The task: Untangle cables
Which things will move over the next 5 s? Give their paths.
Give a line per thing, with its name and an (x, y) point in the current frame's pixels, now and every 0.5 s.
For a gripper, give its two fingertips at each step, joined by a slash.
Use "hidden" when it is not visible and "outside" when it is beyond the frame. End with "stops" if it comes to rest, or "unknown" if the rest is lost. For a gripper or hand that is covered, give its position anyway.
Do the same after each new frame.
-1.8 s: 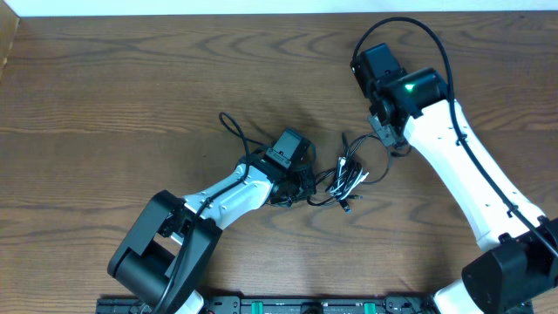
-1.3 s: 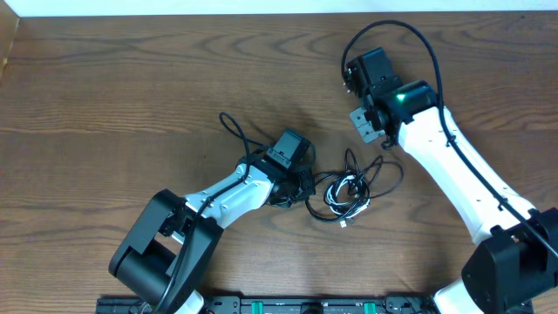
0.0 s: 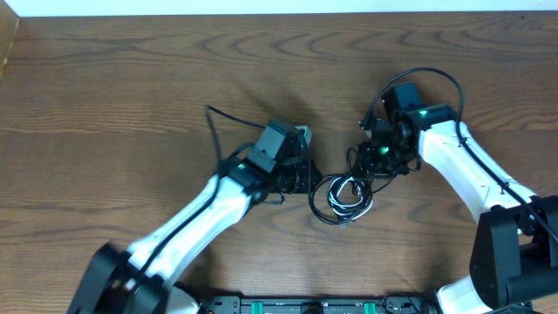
black cable: (347, 189) (344, 189) (344, 189) (344, 189) (344, 189) (344, 189) (344, 189) (340, 187) (336, 185) (327, 174) (329, 177)
coiled white cable: (350, 199) (346, 200) (347, 199) (347, 199) (347, 199) (347, 199) (347, 199) (345, 197) (343, 196) (331, 188) (333, 188)
robot's left gripper: (313, 182)/(319, 182) (309, 180)/(321, 181) (312, 180)/(327, 183) (330, 172)/(345, 176) (333, 172)/(348, 176) (335, 178)/(347, 181) (341, 172)/(349, 174) (341, 170)/(343, 170) (329, 167)/(331, 167) (331, 149)/(333, 149) (326, 164)/(328, 165)
robot's right gripper: (354, 175)/(362, 175) (339, 169)/(352, 169) (350, 164)/(361, 167) (349, 165)/(358, 168) (349, 165)/(358, 168) (349, 165)/(358, 168) (349, 165)/(358, 168) (349, 165)/(358, 168) (361, 162)/(370, 166) stops

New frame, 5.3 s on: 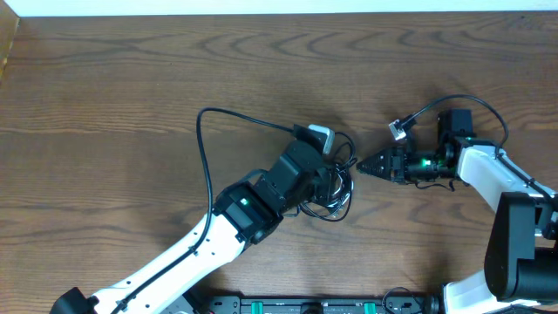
black cable: (331, 179) (334, 181) (338, 183) (342, 184) (342, 190) (343, 196) (344, 202) (350, 209) (357, 216) (357, 219) (353, 225)
coiled white cable: (335, 189) (334, 191) (334, 194) (330, 198) (330, 201) (331, 203) (331, 206) (331, 211) (331, 216) (333, 216) (337, 218)
robot's left gripper: (334, 167)/(335, 168) (341, 173)/(342, 174) (356, 174)/(357, 174) (358, 165)/(360, 166) (352, 167)/(354, 168) (348, 177)/(349, 178) (361, 193)/(362, 194) (396, 203)/(397, 204) (404, 216)/(404, 217) (399, 221)/(400, 222) (360, 244)/(361, 245)
robot's right gripper: (358, 166)/(368, 170) (356, 163)/(362, 167) (358, 164)/(362, 167) (361, 165)/(365, 168) (362, 166)/(366, 169) (362, 166)/(367, 169) (363, 166)/(369, 170) (374, 171)/(384, 177) (388, 175)/(400, 183) (399, 174)/(412, 183) (389, 163)/(416, 185)

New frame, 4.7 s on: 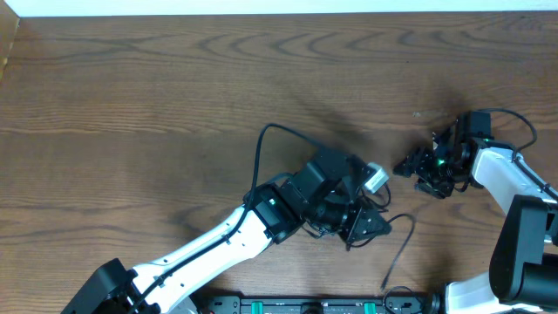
black cable: (357, 221) (350, 228) (345, 216) (330, 187) (319, 173) (321, 177) (325, 182) (330, 184) (335, 187) (346, 191) (359, 195)
coiled white cable: (334, 216) (338, 218) (337, 216) (331, 205) (327, 194) (327, 194) (328, 195) (329, 197) (331, 199) (338, 198) (347, 198)
robot's left gripper: (389, 230)/(390, 231) (350, 238)/(351, 238) (374, 217)/(375, 218) (334, 139)/(335, 140) (303, 117)/(304, 117) (315, 135)/(316, 135) (328, 151)/(329, 152) (341, 166)/(342, 166) (343, 170)/(344, 171) (341, 174)/(342, 175) (327, 174)/(344, 181)
robot's right gripper: (396, 170)/(416, 185) (387, 163)/(414, 185) (380, 161)/(400, 182) (382, 163)/(402, 183) (370, 163)/(386, 175) (349, 165)/(364, 170) (341, 165)/(357, 168) (336, 166)/(353, 168) (338, 168)/(353, 169) (367, 169)/(371, 169) (379, 170)/(379, 170)

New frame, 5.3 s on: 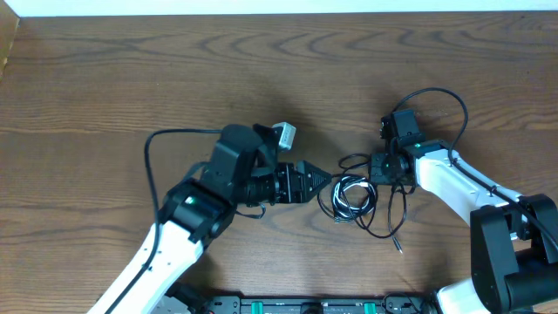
black cable: (366, 197) (366, 197) (366, 197) (365, 196) (346, 190) (327, 183) (315, 173) (303, 163) (322, 168) (327, 177) (322, 177)
coiled white cable: (352, 197) (352, 197) (352, 197) (350, 201) (324, 193) (299, 185) (263, 171) (226, 157) (200, 157) (195, 158) (194, 157)
robot's left gripper: (308, 179)/(330, 179) (312, 197)/(335, 193) (308, 205)/(343, 203) (319, 202)/(333, 202) (299, 193)/(300, 193) (267, 181)/(269, 181) (237, 159)/(238, 159) (208, 157)/(209, 156) (172, 170)/(173, 168) stops
robot's right gripper: (380, 174)/(380, 174) (381, 174)/(381, 174) (381, 174)/(381, 174) (381, 174)/(381, 174) (381, 175)/(381, 175) (384, 176)/(384, 176) (405, 177)/(405, 177) (433, 180)/(433, 180) (458, 191)/(458, 191) (428, 170)/(468, 187) (406, 170)/(443, 187)

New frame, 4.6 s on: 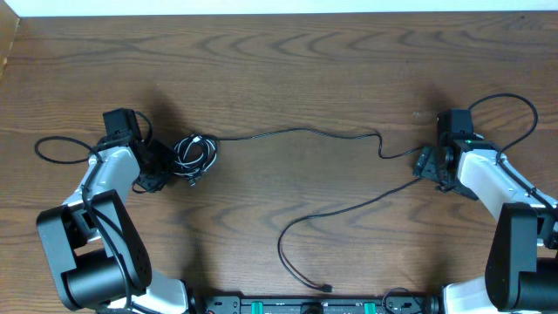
black cable: (327, 179) (321, 177) (316, 175) stops
robot's right gripper: (427, 170)/(467, 187) (395, 165)/(430, 180) (354, 173)/(385, 184) (316, 211)/(349, 206) (318, 210)/(353, 204) stops

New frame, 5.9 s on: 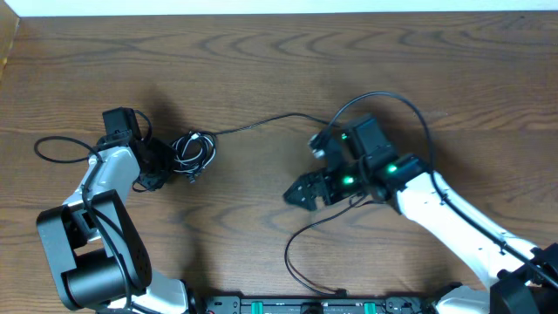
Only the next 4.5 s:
black cable: (312, 174) (312, 174) (312, 174) (323, 151) (336, 137) (351, 133) (364, 134) (369, 133) stops
coiled white cable: (194, 154) (194, 154) (194, 154) (194, 154) (211, 154) (251, 160) (285, 169) (290, 166) stops
robot's left gripper: (173, 167)/(174, 165) (173, 167)/(174, 165) (173, 167)/(174, 165) (173, 167)/(174, 165) (183, 164)/(184, 163) (235, 159)/(236, 158) (273, 171)/(283, 169) (279, 163)/(283, 163) stops
robot's right gripper: (284, 199)/(309, 189) (274, 264)/(292, 256) (283, 284)/(298, 278) (309, 202)/(309, 202) (356, 123)/(378, 133) (323, 139)/(354, 142) (301, 155)/(326, 152) (295, 162)/(315, 157) (288, 167)/(305, 162) (291, 172)/(294, 172)

